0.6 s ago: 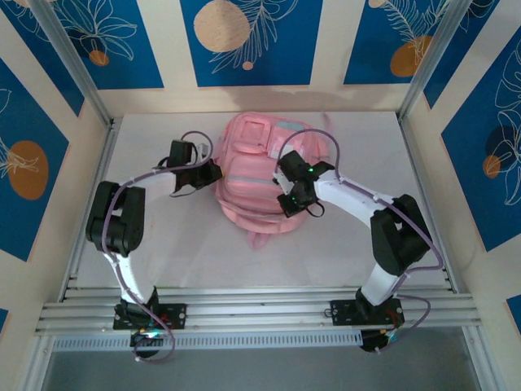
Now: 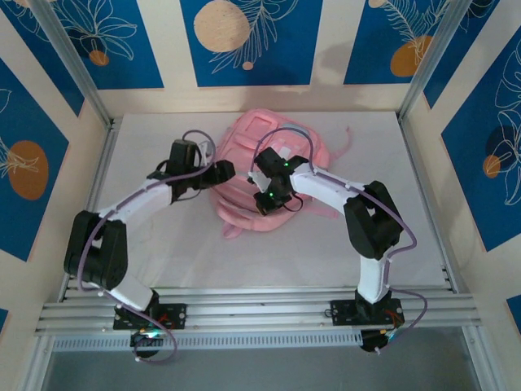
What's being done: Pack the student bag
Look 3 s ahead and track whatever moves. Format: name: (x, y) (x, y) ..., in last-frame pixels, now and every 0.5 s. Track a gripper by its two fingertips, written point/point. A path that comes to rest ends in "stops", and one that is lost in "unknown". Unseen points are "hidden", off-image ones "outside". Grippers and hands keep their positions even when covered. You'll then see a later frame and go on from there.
robot's left gripper: (220, 177)/(233, 171) (225, 202)/(239, 191) (229, 199)/(241, 189) (223, 204)/(236, 194) (216, 208)/(230, 199) (175, 183)/(204, 179) (145, 193)/(174, 192)
robot's right gripper: (262, 211)/(263, 211) (262, 216)/(262, 216) (283, 203)/(283, 202) (292, 183)/(293, 183) (290, 183)/(299, 179) (320, 175)/(337, 175) (332, 189)/(357, 190)

